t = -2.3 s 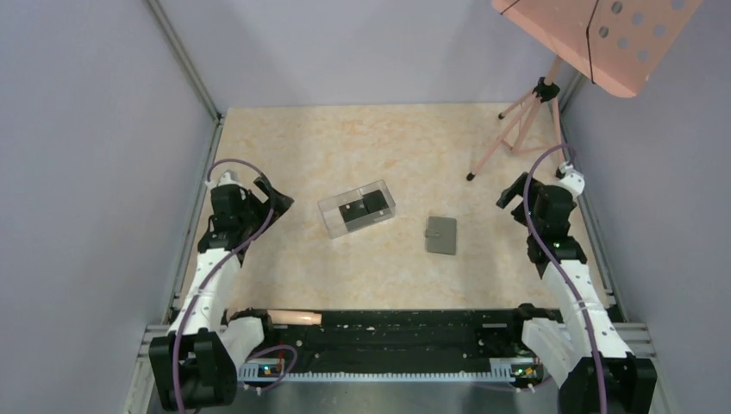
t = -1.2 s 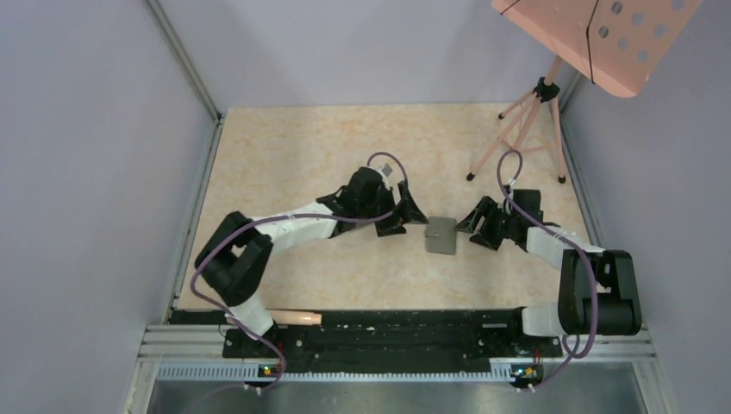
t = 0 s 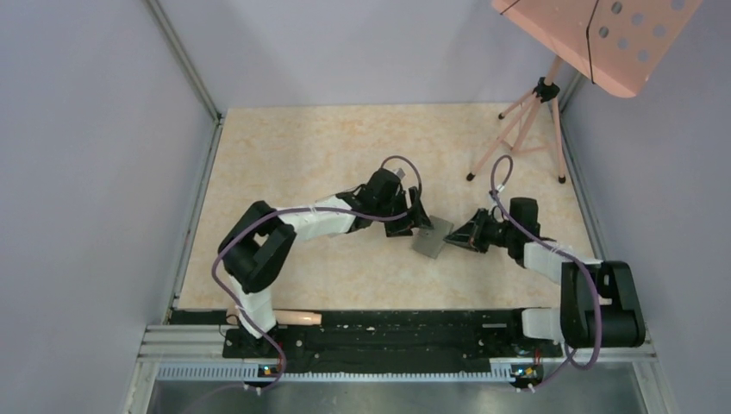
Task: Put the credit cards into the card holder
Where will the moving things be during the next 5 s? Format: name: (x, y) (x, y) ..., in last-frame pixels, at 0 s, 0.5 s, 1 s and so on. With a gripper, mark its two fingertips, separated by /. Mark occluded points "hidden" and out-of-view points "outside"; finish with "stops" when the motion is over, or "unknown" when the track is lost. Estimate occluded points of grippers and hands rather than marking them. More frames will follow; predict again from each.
gray card holder: (432, 237) (434, 206) (436, 180) (432, 192) (418, 218) (404, 244) (404, 221) (407, 214) (409, 231) (411, 256) (414, 245)
robot's left gripper: (412, 232)/(432, 226) (386, 215)/(408, 208) (416, 205)/(427, 197) (427, 199)/(428, 198) (403, 227)/(404, 227) (398, 250)/(399, 250) (383, 241)/(396, 240) (401, 224)/(406, 223) (402, 229)/(403, 229) (401, 266)/(402, 266) (398, 255)/(408, 257)
robot's right gripper: (445, 238)/(445, 238) (451, 202)/(452, 202) (449, 186)/(449, 186) (445, 198)/(446, 202) (434, 209)/(441, 215) (408, 235)/(408, 235) (410, 212)/(410, 212) (416, 207)/(416, 207) (414, 218)/(420, 222) (406, 238)/(408, 235) (402, 233)/(402, 233)

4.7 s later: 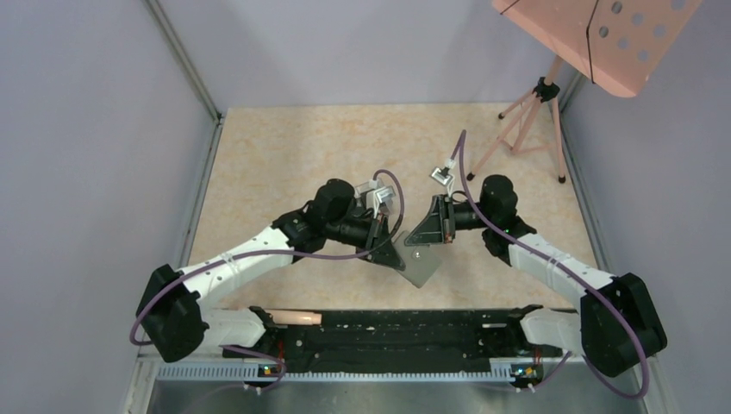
gray card holder: (415, 258) (413, 236) (410, 223) (404, 228) (402, 241) (398, 251) (393, 254) (393, 255) (391, 255) (393, 253) (397, 255)
robot's left gripper: (404, 265)/(404, 266) (397, 245)/(409, 247) (412, 232)/(415, 233) (404, 235)/(405, 235) (401, 251)/(402, 251) (395, 261)/(397, 261) (392, 263)/(393, 263) (393, 264)/(394, 264) (392, 264)/(393, 264) (395, 260)/(396, 260) (396, 268)/(397, 268)
robot's right gripper: (404, 241)/(403, 240) (406, 219)/(406, 219) (415, 200)/(415, 200) (413, 200)/(423, 205) (403, 228)/(423, 231) (401, 244)/(413, 244) (396, 246)/(411, 246) (395, 247)/(411, 247) (397, 254)/(402, 254) (410, 258)/(412, 257) (420, 247)/(435, 247)

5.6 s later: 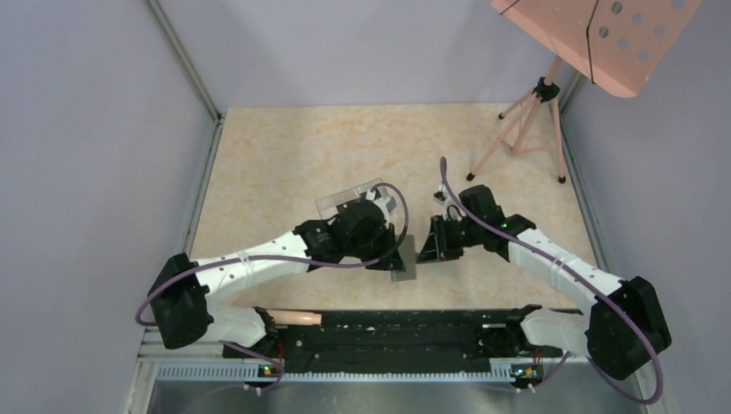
gray card holder: (403, 257) (403, 256) (388, 234) (402, 243) (401, 254) (409, 260) (406, 261) (399, 256) (407, 256) (412, 247) (418, 244)
robot's left gripper: (403, 267)/(404, 267) (403, 267)/(404, 267) (355, 233)/(382, 236) (342, 221)/(370, 237) (374, 224)/(391, 258) (410, 225)/(417, 264) (410, 239)/(413, 255) (396, 242)/(396, 242) (402, 239)/(402, 239) (377, 216)/(401, 236) (363, 244)/(389, 246)
robot's right gripper: (417, 260)/(421, 259) (416, 259)/(417, 259) (406, 233)/(406, 233) (407, 238)/(407, 237) (409, 246)/(409, 246) (411, 248)/(411, 248) (409, 245)/(409, 245) (409, 240)/(411, 225) (409, 244)/(410, 239) (418, 231)/(418, 230) (425, 227)/(425, 227)

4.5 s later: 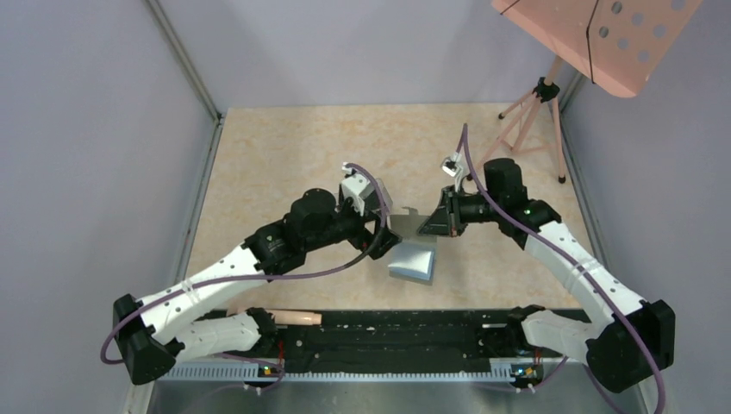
robot's left gripper: (376, 216)/(400, 236) (363, 244)/(389, 246) (373, 254)/(395, 257) (373, 248)/(395, 252) (372, 249)/(395, 256) (376, 246)/(399, 253) (377, 243)/(399, 250) (366, 260)/(390, 267) (370, 253)/(392, 260) (366, 248)/(390, 254) (372, 248)/(396, 253)

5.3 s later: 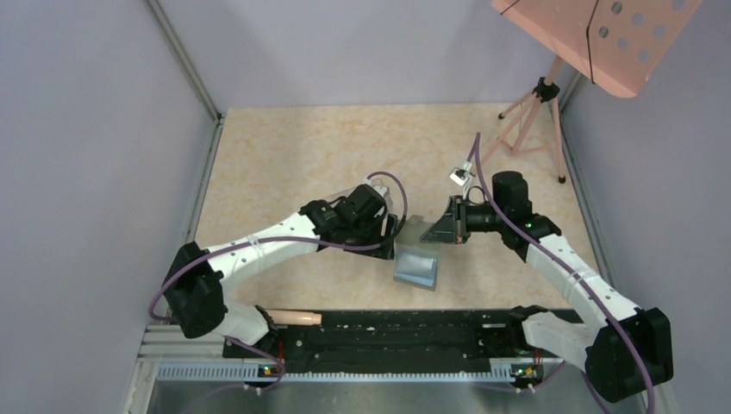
gray card holder: (417, 253) (417, 252) (417, 251) (417, 250) (418, 251) (419, 254) (419, 253) (418, 253) (418, 253) (419, 261) (419, 269)
robot's right gripper: (422, 236)/(422, 236) (421, 236)/(422, 236) (421, 237)/(421, 237) (421, 236)/(421, 236) (421, 239)/(421, 238) (422, 241)/(422, 241) (421, 240)/(421, 240) (422, 237)/(422, 237) (422, 236)/(422, 236) (421, 239)/(421, 239) (425, 253)/(425, 253)

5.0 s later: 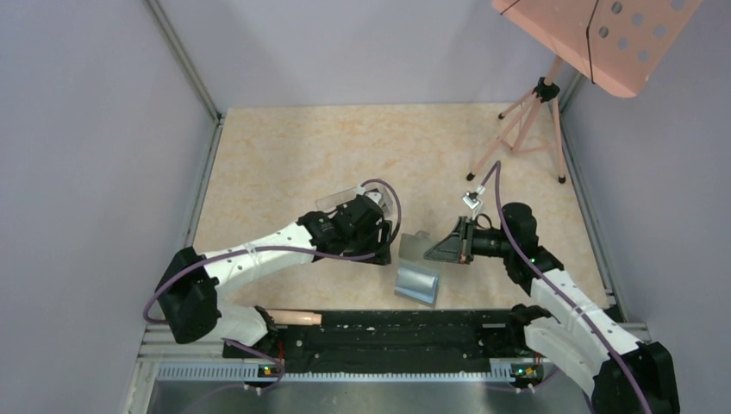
robot's left gripper: (368, 257)/(390, 260) (377, 262)/(397, 265) (378, 262)/(396, 265) (379, 259)/(397, 262) (386, 252)/(407, 256) (367, 260)/(388, 264) (377, 261)/(395, 265) (376, 259)/(394, 262) (378, 265)/(397, 268) (378, 261)/(396, 264) (379, 258)/(397, 260)

